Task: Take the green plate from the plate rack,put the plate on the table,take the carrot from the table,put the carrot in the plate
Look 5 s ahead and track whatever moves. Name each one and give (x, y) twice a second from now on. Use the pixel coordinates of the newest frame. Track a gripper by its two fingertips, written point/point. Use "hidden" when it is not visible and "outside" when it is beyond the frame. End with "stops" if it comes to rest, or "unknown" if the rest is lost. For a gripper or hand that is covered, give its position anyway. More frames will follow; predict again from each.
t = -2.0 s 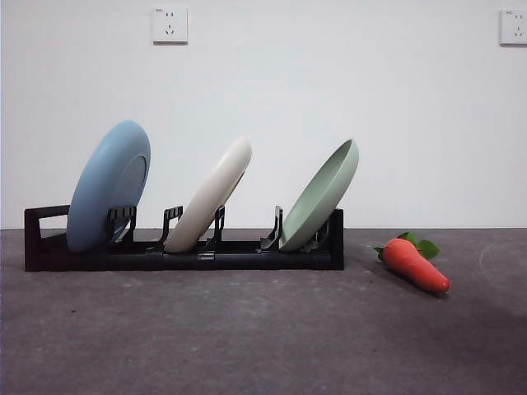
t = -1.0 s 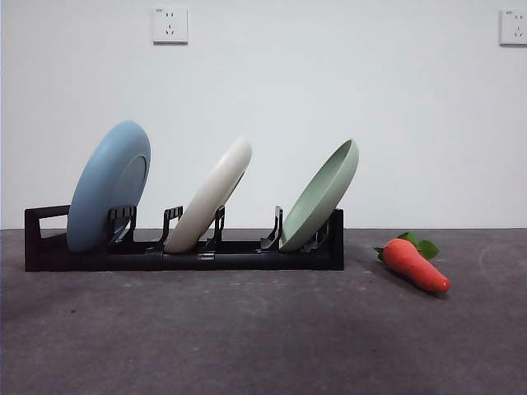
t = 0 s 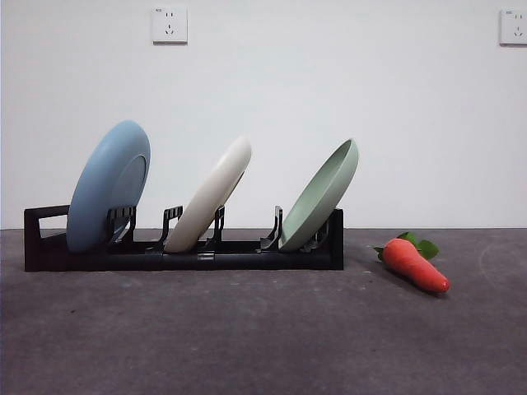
green plate: (319, 195) (319, 195) (319, 195) (319, 195) (320, 195) (322, 193) (337, 136) (247, 43) (204, 90) (216, 239) (220, 297)
left gripper: outside outside (272, 10)/(333, 4) (320, 122)/(381, 111) (331, 159)/(376, 156) (348, 166)/(361, 169) (365, 95)/(373, 98) outside outside (233, 314)/(240, 337) (236, 306)/(250, 355)

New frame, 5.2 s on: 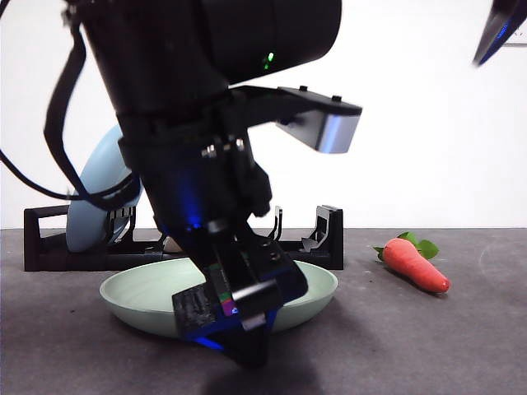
orange carrot with green leaves: (413, 263) (413, 263) (417, 264) (399, 196) (298, 203) (231, 269) (224, 282) stops
right gripper: (476, 66)/(525, 89) (390, 199)/(463, 211) (390, 254)/(437, 252) (369, 201)/(408, 190) (266, 207)/(307, 196) (199, 275)/(244, 263) (236, 163)/(308, 185) (278, 34)/(375, 91) outside outside outside

